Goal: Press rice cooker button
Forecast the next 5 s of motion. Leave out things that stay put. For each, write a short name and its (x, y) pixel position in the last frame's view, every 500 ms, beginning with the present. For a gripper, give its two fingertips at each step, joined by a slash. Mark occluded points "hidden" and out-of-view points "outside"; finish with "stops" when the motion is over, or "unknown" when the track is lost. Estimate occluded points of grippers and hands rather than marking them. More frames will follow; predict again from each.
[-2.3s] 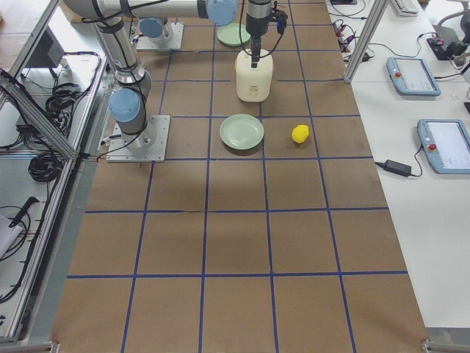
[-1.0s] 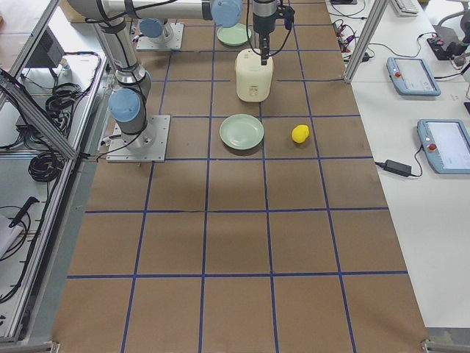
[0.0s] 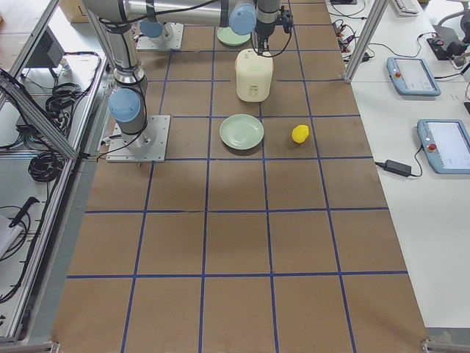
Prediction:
robot gripper: (260, 55)/(262, 54) (262, 58)/(265, 57) (265, 61)/(267, 60) (264, 63)/(266, 62) (263, 64)/(265, 63) stops

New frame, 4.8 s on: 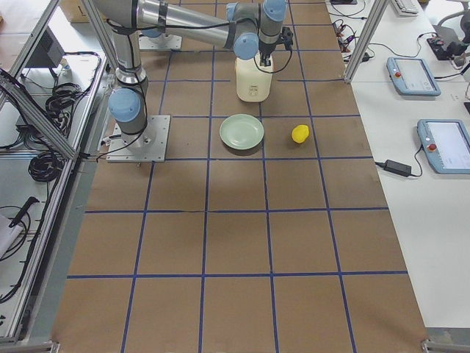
cream rice cooker lid: (254, 63) (254, 63) (254, 63) (254, 63) (254, 63) (254, 61) (254, 58) (255, 42) (255, 36) stops
robot gripper: (263, 66)/(265, 65) (262, 67)/(264, 67) (261, 68)/(263, 68) (260, 69)/(262, 69) (260, 70)/(262, 69) (260, 67)/(262, 67) (260, 60)/(262, 59) (264, 55)/(265, 54) (270, 58)/(270, 57) (271, 63)/(271, 61) (270, 67)/(270, 66)

